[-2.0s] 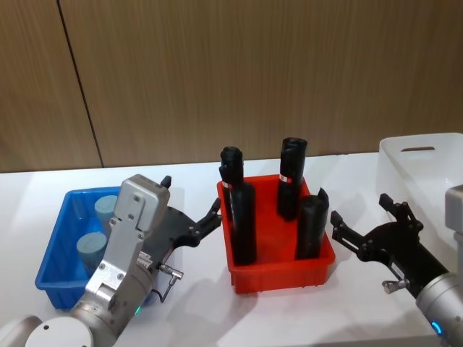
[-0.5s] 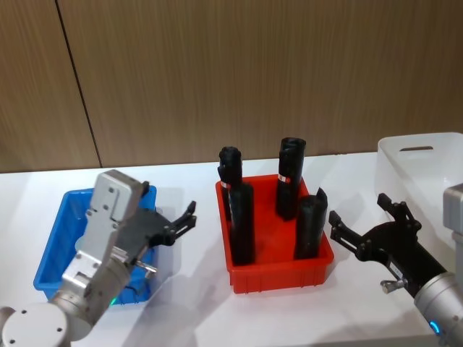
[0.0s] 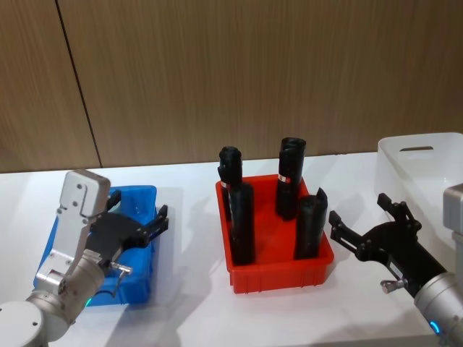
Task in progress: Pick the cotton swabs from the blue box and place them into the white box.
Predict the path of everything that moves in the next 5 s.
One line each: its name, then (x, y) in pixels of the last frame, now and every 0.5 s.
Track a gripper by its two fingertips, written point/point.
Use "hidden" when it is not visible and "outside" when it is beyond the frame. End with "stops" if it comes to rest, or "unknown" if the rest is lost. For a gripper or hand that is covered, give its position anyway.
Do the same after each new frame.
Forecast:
cotton swab jar with blue lid: hidden hidden (95, 254) (95, 254) (95, 254) (95, 254) (97, 251) (109, 233) (121, 215) (148, 212) (178, 213)
robot's left gripper: (118, 199)/(162, 214) (93, 220)/(138, 230) (74, 234)/(119, 239) (65, 242)/(110, 244) (67, 244)/(110, 245) (72, 248)/(114, 249) (82, 250)/(110, 250) (84, 234)/(112, 236) (103, 205)/(131, 212) (134, 194)/(160, 205) (168, 195)/(190, 211)

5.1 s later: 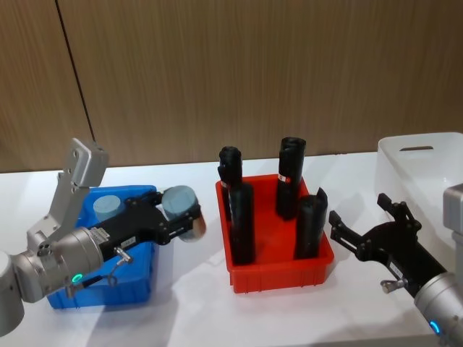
cotton swab jar with blue lid: (184, 213) (218, 223) (239, 226) (245, 227) (245, 227) (245, 227) (245, 227) (246, 227) (247, 228) (247, 228) (242, 228)
robot's left gripper: (175, 197)/(196, 213) (209, 204)/(226, 223) (231, 205)/(246, 227) (237, 205)/(251, 229) stops
robot's right gripper: (333, 213)/(379, 197) (333, 213)/(379, 197) (333, 213)/(379, 197) (326, 217)/(372, 198) (309, 228)/(349, 202) (289, 246)/(322, 210) (273, 255)/(300, 214) (260, 257)/(285, 215) (245, 262)/(269, 219) (232, 261)/(255, 219) (229, 254)/(245, 223)

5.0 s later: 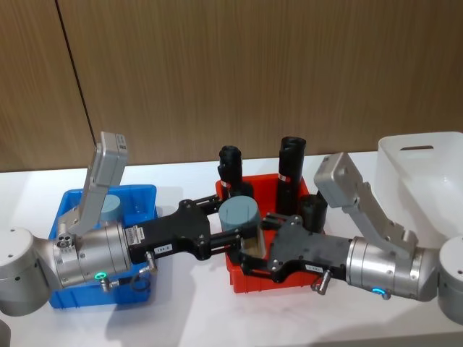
cotton swab jar with blue lid: (242, 228) (239, 229) (250, 223) (306, 202) (370, 176) (426, 157) (459, 165) (456, 220) (458, 226) stops
robot's left gripper: (240, 206)/(253, 230) (236, 201)/(256, 235) (235, 200)/(256, 236) (235, 200)/(256, 236) (235, 200)/(256, 236) (235, 200)/(256, 236) (235, 200)/(256, 236) (235, 200)/(256, 236) (234, 201)/(256, 236) (227, 200)/(256, 232) (217, 197)/(251, 228)
robot's right gripper: (229, 254)/(245, 223) (227, 254)/(242, 225) (239, 246)/(255, 219) (286, 224)/(303, 202) (348, 192)/(370, 174) (403, 167)/(428, 154) (447, 163)/outside (451, 174)/outside (439, 178)/outside (405, 189)/(446, 176) (372, 201)/(414, 185)

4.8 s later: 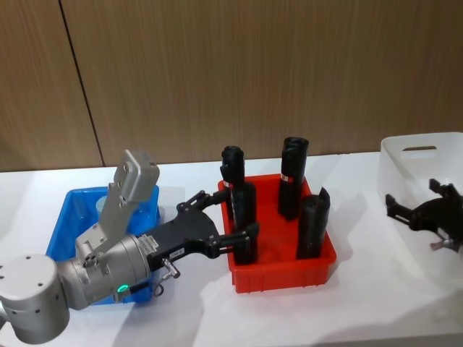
robot's left gripper: (221, 198)/(253, 230) (210, 195)/(246, 224) (195, 191)/(236, 218) (178, 187)/(222, 211) (167, 185)/(214, 206) stops
robot's right gripper: (385, 197)/(426, 182) (355, 207)/(398, 191) (334, 213)/(380, 196) (332, 213)/(379, 197) (333, 213)/(379, 197) (332, 214)/(379, 197) (326, 221)/(370, 204) (319, 227)/(359, 210) (305, 226)/(341, 209) (292, 220)/(327, 203) (292, 213)/(318, 201)

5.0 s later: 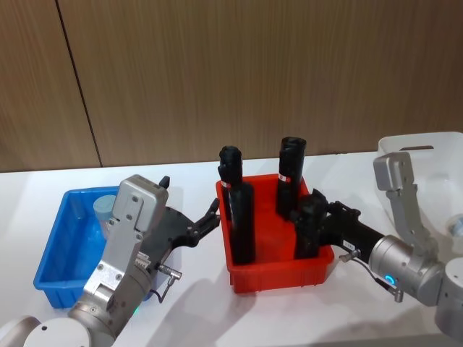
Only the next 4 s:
black roll of garbage bags: (310, 226) (308, 225) (313, 203) (354, 160) (412, 129) (438, 135) (440, 153) (442, 179) (443, 194)
robot's right gripper: (292, 213)/(318, 201) (293, 207)/(311, 198) (298, 178)/(317, 169) (341, 135)/(362, 126) (397, 103)/(421, 95) (426, 108)/(449, 102) (430, 127)/(451, 123) (425, 134)/outside (424, 136)/outside

